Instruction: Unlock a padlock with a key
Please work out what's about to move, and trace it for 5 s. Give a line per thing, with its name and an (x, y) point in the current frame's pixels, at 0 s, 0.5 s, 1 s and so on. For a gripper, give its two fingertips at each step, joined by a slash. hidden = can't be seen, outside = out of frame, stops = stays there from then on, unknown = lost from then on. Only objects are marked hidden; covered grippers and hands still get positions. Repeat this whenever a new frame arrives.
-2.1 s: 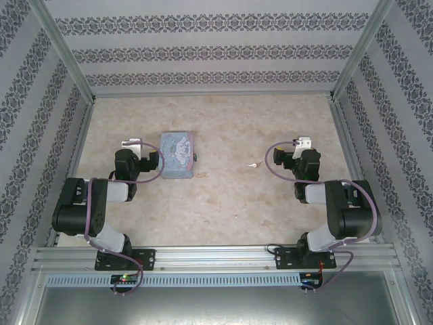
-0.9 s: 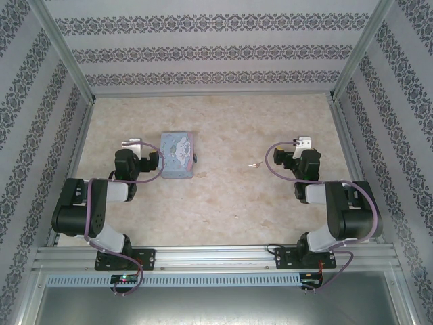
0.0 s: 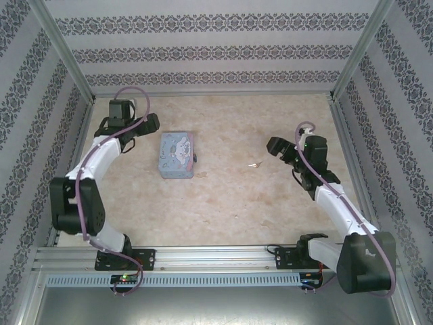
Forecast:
blue cartoon tin box: (177, 155) (177, 155) (204, 158) (205, 157) (206, 157) (208, 159) stops
small padlock: (195, 158) (195, 158) (211, 172) (210, 173) (212, 174) (211, 176) (209, 180) stops
robot's left gripper: (133, 125)/(155, 120) (159, 137)/(177, 129) (202, 132)/(220, 129) (173, 147)/(192, 138) (179, 156)/(197, 146) (186, 151)/(204, 141) (189, 156)/(207, 147) (181, 145)/(200, 137) (175, 149)/(195, 141) stops
robot's right gripper: (270, 139)/(287, 146) (246, 156)/(262, 161) (247, 159)/(264, 166) (237, 142)/(250, 147) (225, 141)/(233, 145) (220, 148)/(225, 151) (220, 155)/(228, 158) (242, 145)/(252, 149) (245, 147)/(256, 150) (245, 155)/(256, 158) (244, 167)/(255, 169)

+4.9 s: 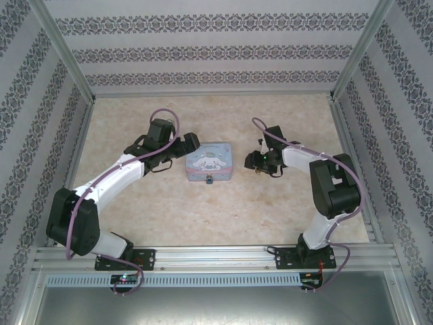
robot's left gripper: (177, 150)/(197, 142) (177, 151)/(197, 142) (178, 152)/(198, 143) (179, 153)/(198, 144) (181, 154)/(200, 145) (196, 156)/(206, 139) (216, 151)/(216, 135) (225, 147)/(222, 133) (225, 145)/(221, 132) (223, 145)/(221, 136) (222, 142)/(221, 138)
robot's right gripper: (246, 164)/(257, 167) (242, 170)/(253, 172) (242, 175)/(251, 175) (247, 177)/(247, 177) (244, 169)/(245, 169) (236, 148)/(237, 148) (228, 135)/(228, 135) (220, 137)/(221, 138) stops

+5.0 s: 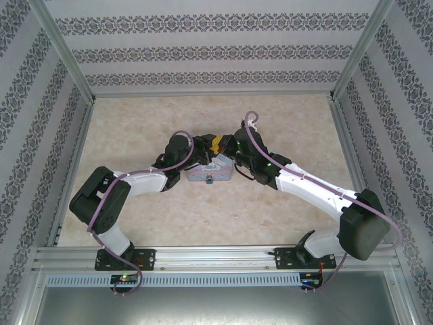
small silver keys on a ring: hidden hidden (218, 148) (216, 140) (214, 137) (210, 133) (209, 133) (210, 134) (211, 135) (213, 137) (214, 143)
robot's left gripper: (222, 142)/(221, 138) (221, 141)/(221, 140) (219, 138)/(219, 137) (217, 127)/(217, 127) (215, 126)/(215, 126) (210, 123)/(210, 123) (209, 122)/(209, 122) (208, 121)/(208, 121) (207, 121)/(207, 121) (193, 124)/(199, 114) (199, 134)/(209, 127)
robot's right gripper: (220, 139)/(221, 139) (221, 140)/(221, 140) (237, 144)/(246, 151) (229, 140)/(234, 144) (220, 128)/(222, 131) (214, 127)/(215, 131) (210, 126)/(210, 128) (208, 127)/(208, 129) (208, 127)/(208, 127) (215, 133)/(215, 133) (218, 140)/(218, 140)

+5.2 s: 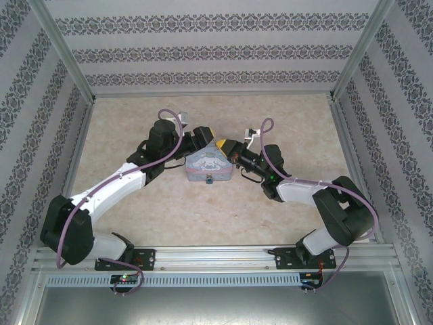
small silver keys on a ring: (215, 146) (215, 148) (213, 149) (210, 150) (210, 150) (209, 149) (209, 147) (206, 143) (202, 140) stops
robot's left gripper: (204, 139)/(214, 133) (202, 143)/(211, 139) (208, 143)/(213, 140) (210, 141)/(213, 139) (211, 140)/(212, 139) (212, 139)/(212, 139) (211, 137)/(211, 137) (205, 131)/(205, 131) (202, 129)/(202, 129) stops
robot's right gripper: (217, 142)/(217, 142) (217, 145)/(217, 145) (213, 146)/(213, 147) (211, 146)/(211, 147) (210, 147)/(210, 147) (209, 147)/(210, 147) (211, 139)/(213, 144) (211, 136)/(212, 140) (204, 135)/(204, 138) (202, 135)/(202, 137) (200, 137)/(200, 139)

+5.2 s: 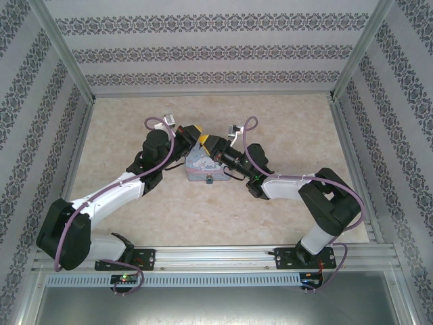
small silver keys on a ring: (201, 140) (201, 140) (201, 140) (201, 140) (215, 137) (220, 133) (211, 135) (207, 137) stops
robot's left gripper: (202, 128)/(202, 128) (201, 129)/(201, 128) (201, 129)/(201, 129) (199, 131)/(201, 127) (185, 148)/(196, 137) (196, 181)/(212, 178) (202, 185)/(217, 187) (205, 184)/(218, 186) (206, 181)/(218, 184) (211, 177)/(223, 179) (215, 175)/(225, 175)
robot's right gripper: (200, 137)/(200, 139) (201, 136)/(201, 138) (203, 136)/(203, 136) (204, 136)/(204, 137) (220, 134)/(220, 134) (224, 125)/(224, 126) (213, 129)/(213, 130) (208, 131)/(208, 131) stops

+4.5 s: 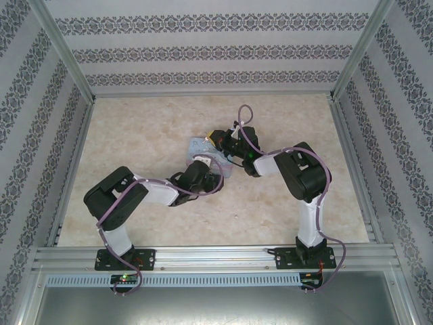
small silver keys on a ring: (205, 140) (205, 139) (205, 139) (205, 139) (205, 139) (207, 138) (225, 135) (229, 167) (226, 185) (226, 181) (225, 177)
robot's left gripper: (211, 177)/(223, 179) (215, 175)/(225, 175) (215, 176)/(223, 174) (215, 176)/(221, 174) (215, 176)/(218, 174) (216, 175)/(217, 174) (215, 174)/(216, 174) (211, 171)/(212, 171) (216, 171)/(217, 171) (219, 167)/(220, 166) (220, 167)/(221, 166)
robot's right gripper: (207, 134)/(207, 134) (207, 133)/(207, 134) (207, 133)/(207, 134) (207, 133)/(207, 134) (207, 133)/(207, 134) (208, 133)/(208, 133) (227, 124)/(227, 125) (229, 168)/(229, 168) (227, 179)/(228, 180) (227, 177)/(227, 177) (227, 174)/(227, 174)

